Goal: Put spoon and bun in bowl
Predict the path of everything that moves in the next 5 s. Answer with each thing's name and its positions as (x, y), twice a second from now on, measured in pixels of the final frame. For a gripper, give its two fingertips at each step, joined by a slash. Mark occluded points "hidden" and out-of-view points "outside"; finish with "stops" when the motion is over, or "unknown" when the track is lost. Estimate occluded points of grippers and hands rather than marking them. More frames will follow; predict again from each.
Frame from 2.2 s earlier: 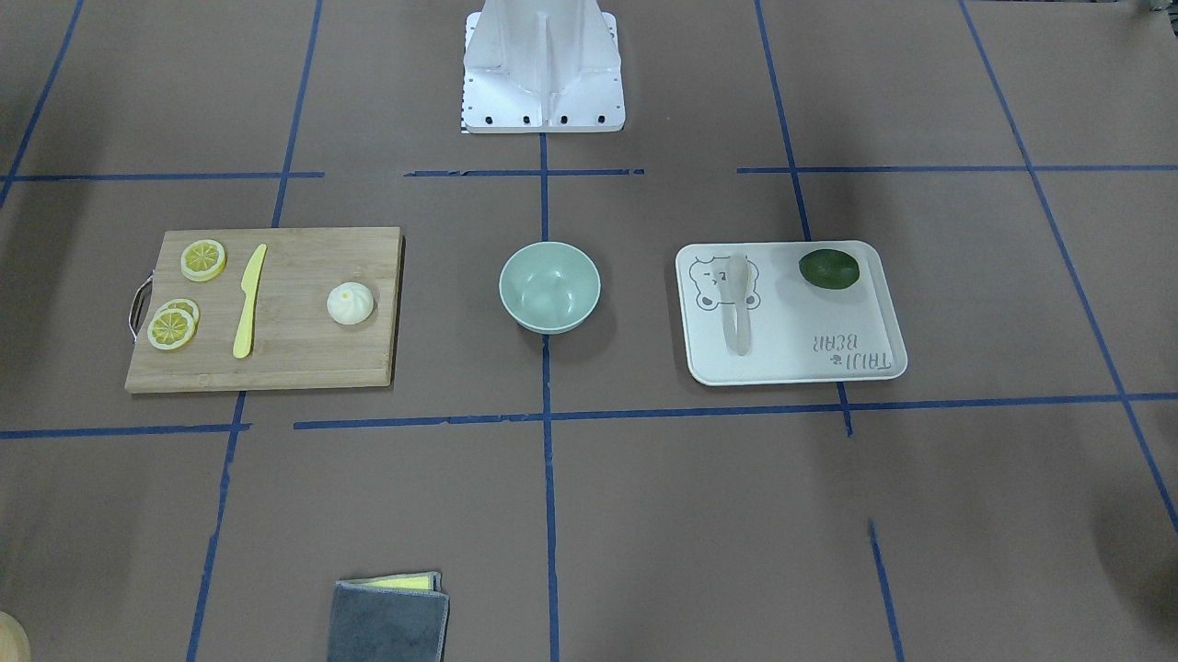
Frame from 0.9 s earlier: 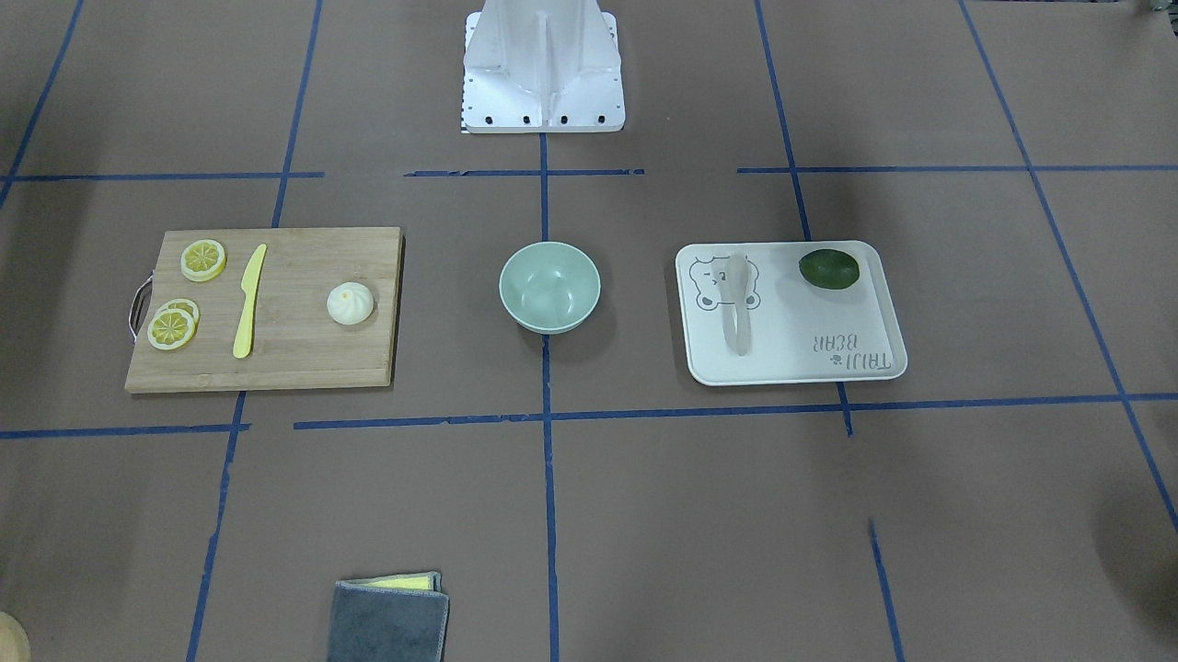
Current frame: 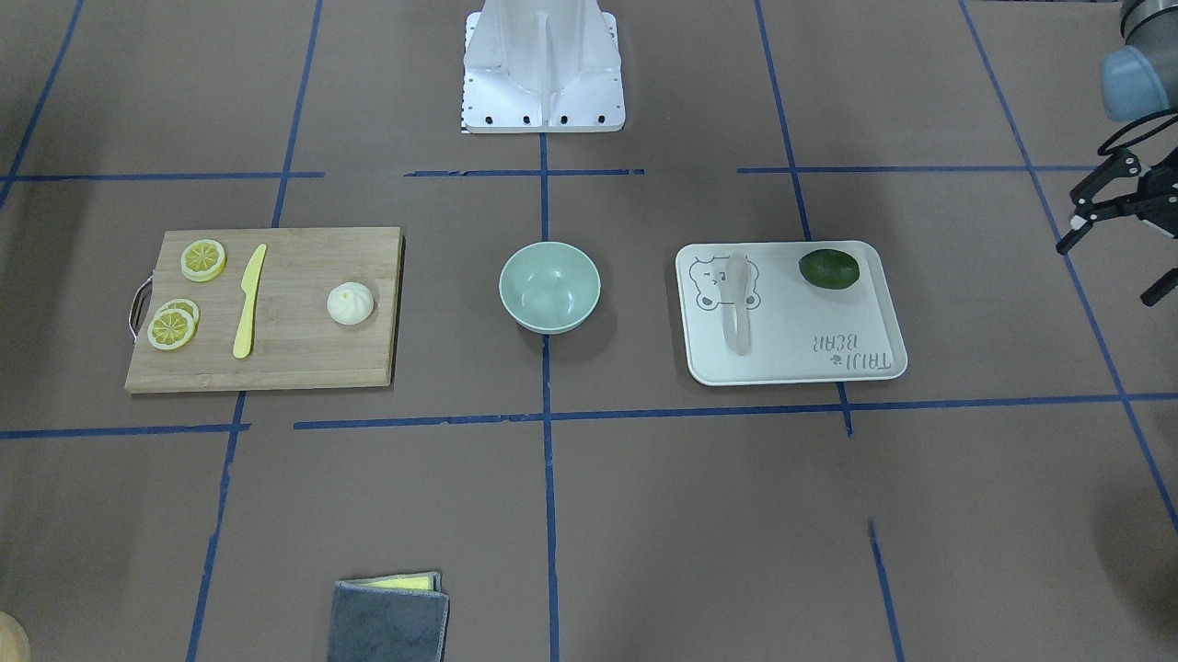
white spoon: (738, 302) (738, 302) (738, 302) (738, 302) (738, 302) (740, 303) (719, 300) (672, 293) (618, 296) (562, 303) (561, 311)
robot's left gripper: (1094, 297)/(1018, 251) (956, 289)/(888, 262) (834, 298)/(787, 292) (773, 316)/(730, 313) (764, 323)/(727, 320) (753, 326)/(733, 324) (751, 326)/(740, 325) (682, 306)/(670, 308) (594, 319)/(584, 324) (570, 310)/(560, 315) (582, 305)/(557, 316)

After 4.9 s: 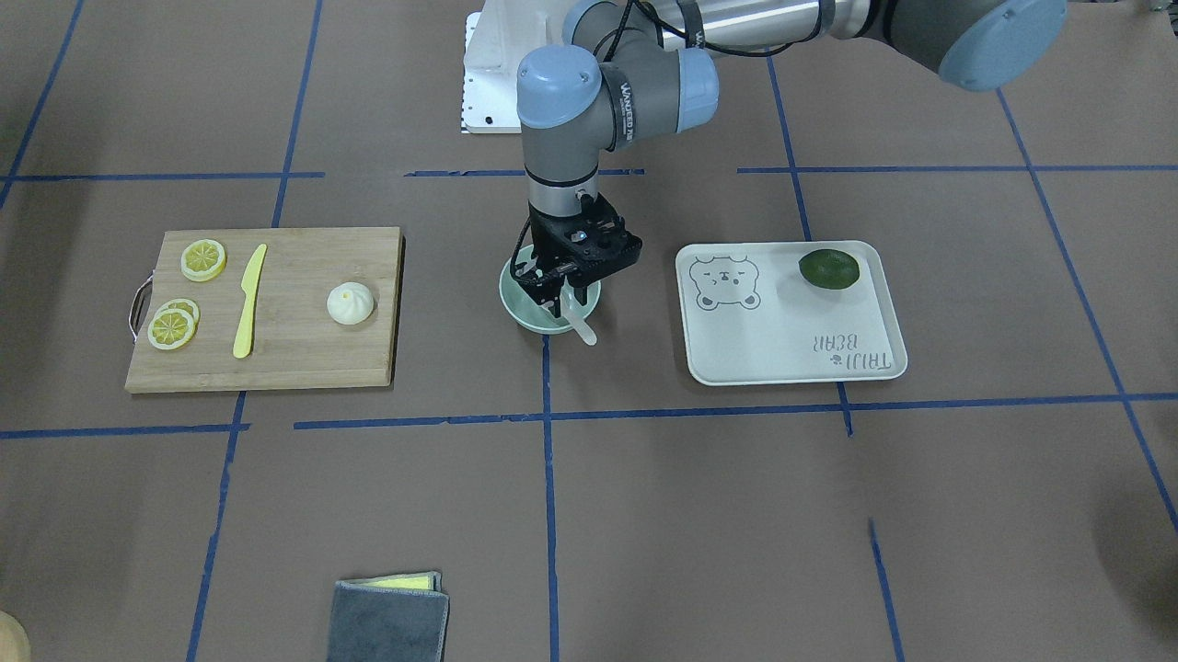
white bun: (350, 303) (350, 303) (350, 303) (350, 303) (350, 303) (350, 303) (350, 303) (350, 303) (350, 303) (350, 303) (384, 296)
robot's left gripper: (579, 306)/(558, 316) (634, 282)/(575, 291) (822, 296)/(741, 281) (1160, 313)/(1066, 288) outside outside stops
robot's right gripper: outside outside outside outside (10, 187)/outside (167, 219)/(82, 239) (329, 269)/(259, 283) (360, 290)/(300, 301) (363, 293)/(316, 303) (354, 297)/(332, 302) (374, 295)/(367, 296)

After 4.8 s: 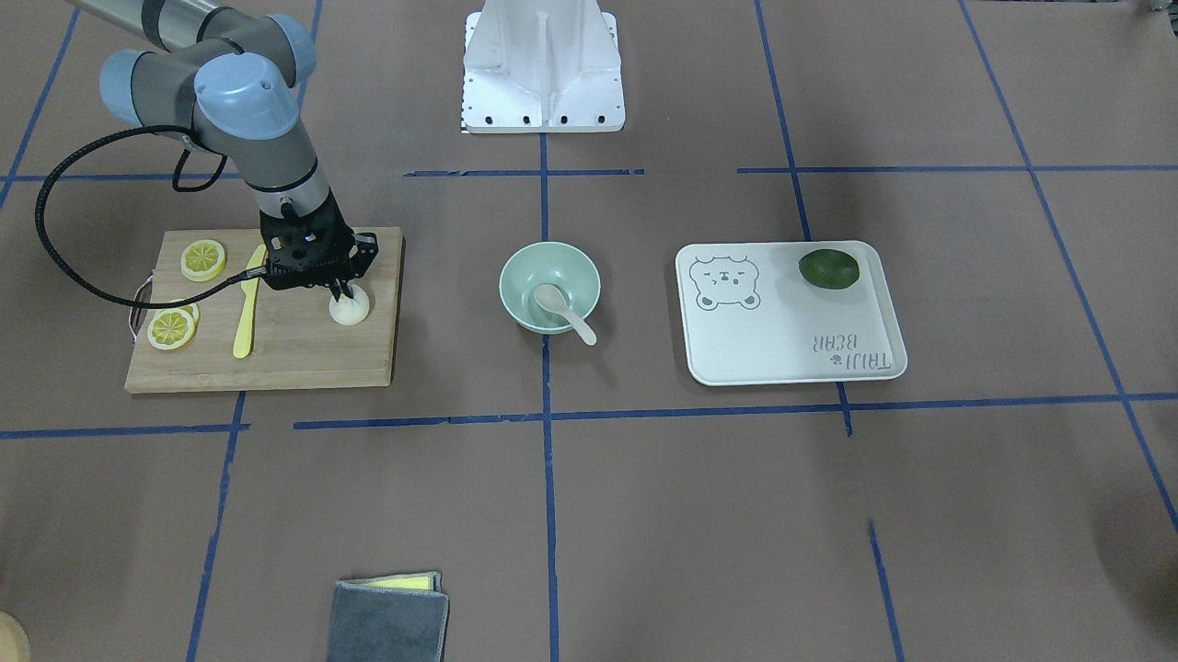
white bun: (350, 303) (434, 284) (501, 273) (518, 282) (535, 292) stops
robot's right gripper: (352, 298)/(346, 299) (428, 280)/(421, 281) (517, 266)/(512, 266) (542, 279)/(536, 279) (569, 273)/(514, 274) (515, 288)/(443, 298) (284, 323)/(199, 350) outside outside outside outside

